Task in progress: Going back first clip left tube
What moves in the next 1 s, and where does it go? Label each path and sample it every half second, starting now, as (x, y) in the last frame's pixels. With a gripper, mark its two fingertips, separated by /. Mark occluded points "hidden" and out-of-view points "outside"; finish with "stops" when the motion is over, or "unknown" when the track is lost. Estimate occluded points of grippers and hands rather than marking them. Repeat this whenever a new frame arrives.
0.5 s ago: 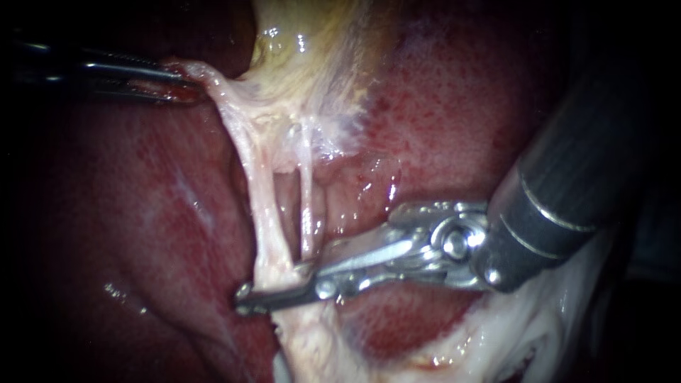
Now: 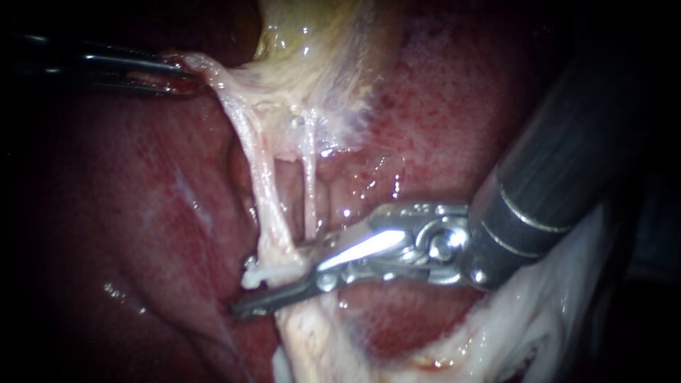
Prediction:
right gripper: (250, 262)/(232, 311) (316, 217)/(306, 279) (390, 187)/(389, 258)

